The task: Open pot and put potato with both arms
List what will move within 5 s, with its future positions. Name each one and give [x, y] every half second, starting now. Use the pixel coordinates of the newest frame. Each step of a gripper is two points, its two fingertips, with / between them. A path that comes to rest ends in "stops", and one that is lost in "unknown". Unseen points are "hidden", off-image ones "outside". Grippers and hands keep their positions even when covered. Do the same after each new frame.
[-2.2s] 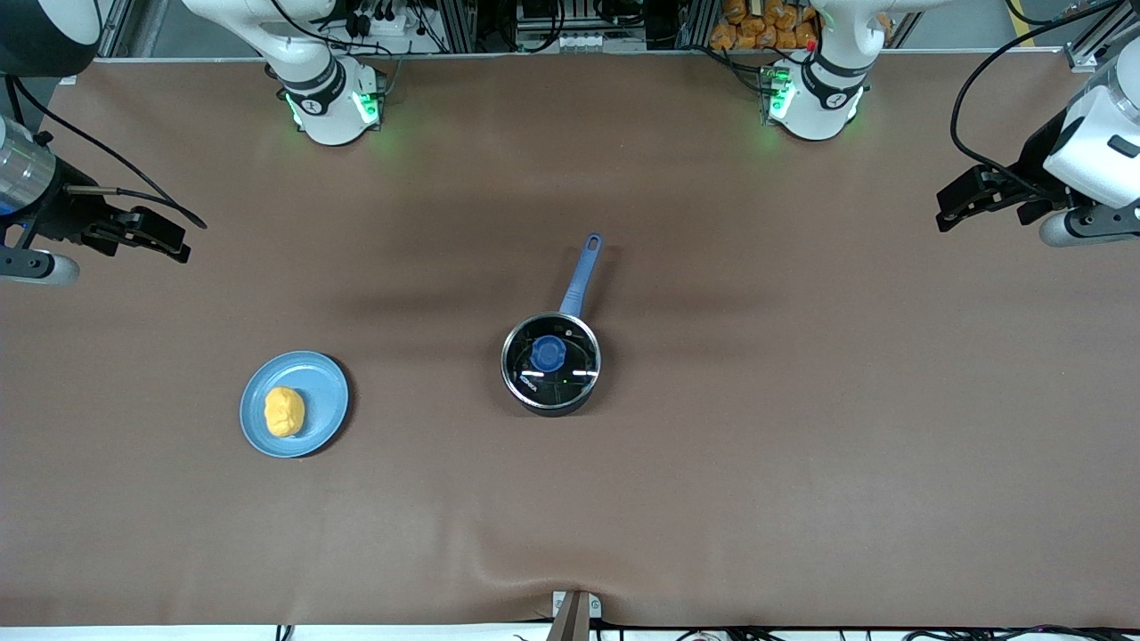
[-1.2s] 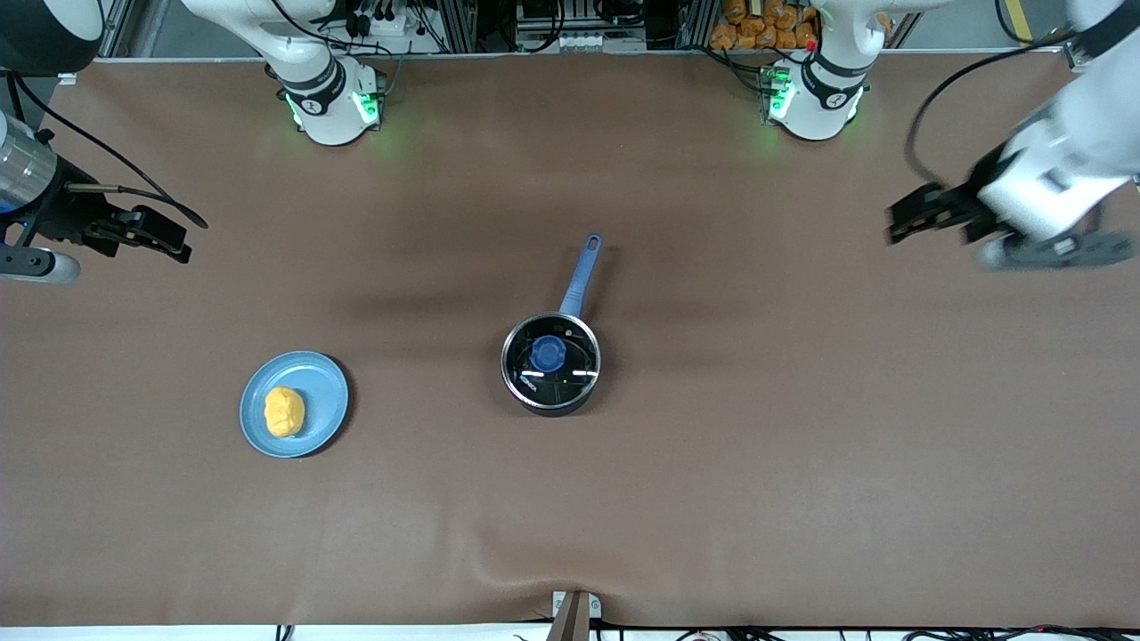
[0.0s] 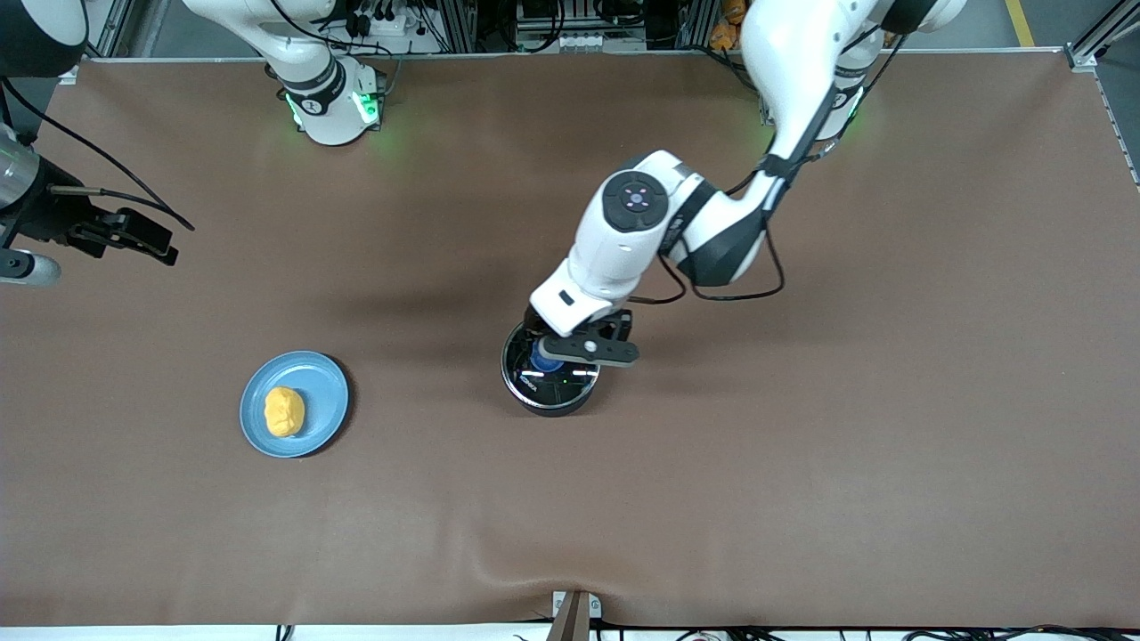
glass lid with blue knob: [550, 361] [550, 361] [550, 361] [552, 359] [555, 356] [613, 360] [716, 370] [819, 381] [827, 381] stops
yellow potato: [283, 411] [283, 411] [283, 411] [283, 411] [283, 411] [283, 411] [283, 411] [283, 411] [325, 403] [369, 395] [395, 390]
robot's left gripper: [541, 338]/[596, 345] [517, 338]/[569, 347] [519, 342]/[568, 353] [523, 352]/[565, 361] [526, 353]/[557, 361] [577, 349]/[613, 353] [737, 375]/[772, 369] [812, 387]/[844, 384] [826, 380]/[857, 380] [832, 382]/[878, 382] [874, 379]/[933, 379]
robot's right gripper: [106, 252]/[172, 258] [126, 295]/[188, 302] [208, 354]/[263, 358] [208, 404]/[259, 410] [216, 414]/[263, 421] [243, 414]/[289, 420] [250, 415]/[295, 420] [253, 415]/[296, 417] [269, 414]/[295, 415] [319, 403]/[346, 407] [415, 381]/[443, 389]

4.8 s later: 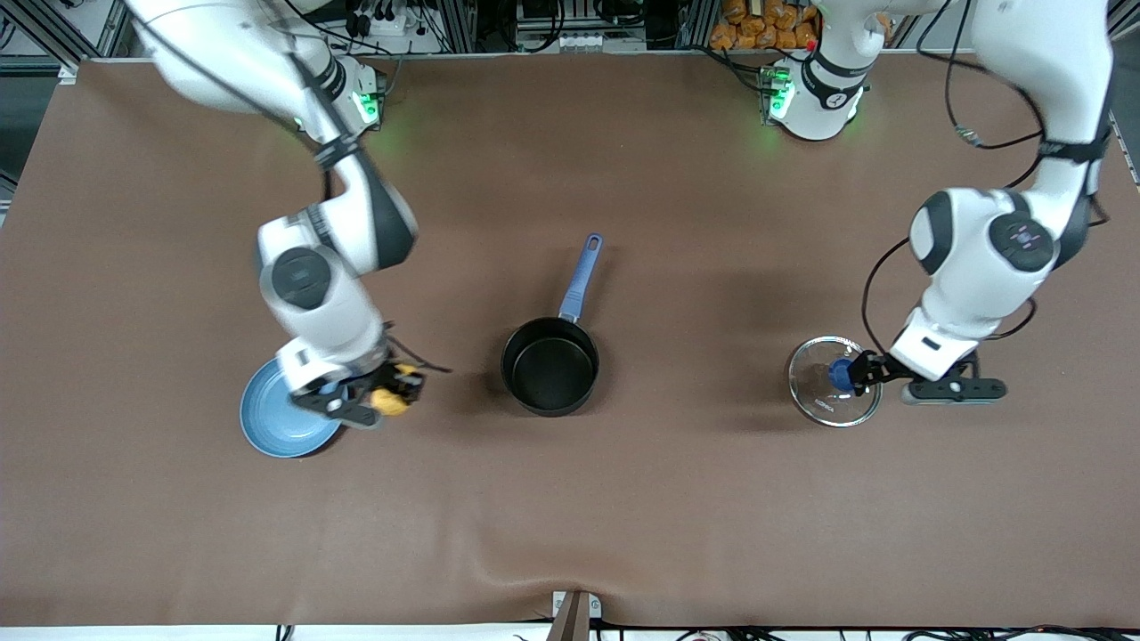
yellow potato: [395, 390] hidden hidden hidden hidden hidden hidden [540, 377] stops
robot's left gripper: [860, 392]/[915, 391] [891, 318]/[956, 318] [906, 234]/[976, 231] [907, 210]/[977, 207] stops
robot's right gripper: [379, 391]/[408, 398] [474, 369]/[502, 377] [510, 369]/[537, 375] [520, 374]/[547, 379] [527, 374]/[553, 379] [528, 374]/[555, 379] [517, 372]/[563, 382] [490, 373]/[540, 388] [326, 339]/[391, 355] [123, 322]/[202, 327] [24, 277]/[96, 285]

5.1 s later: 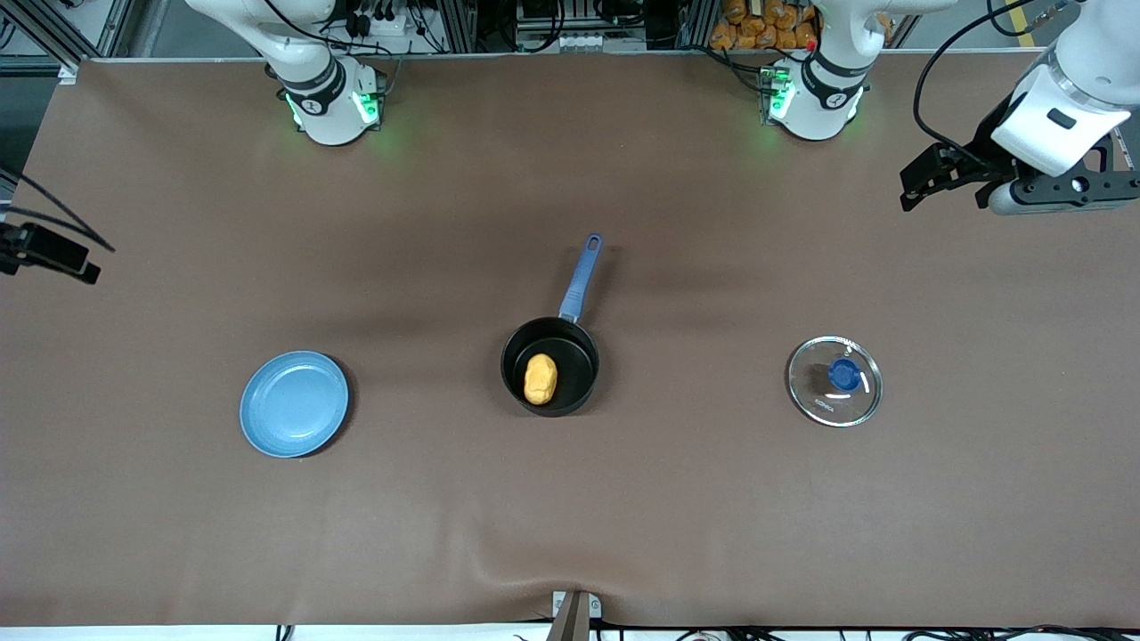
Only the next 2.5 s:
robot's right gripper: [22, 268]/[95, 276] [32, 263]/[104, 271] [50, 269]/[122, 274] stops

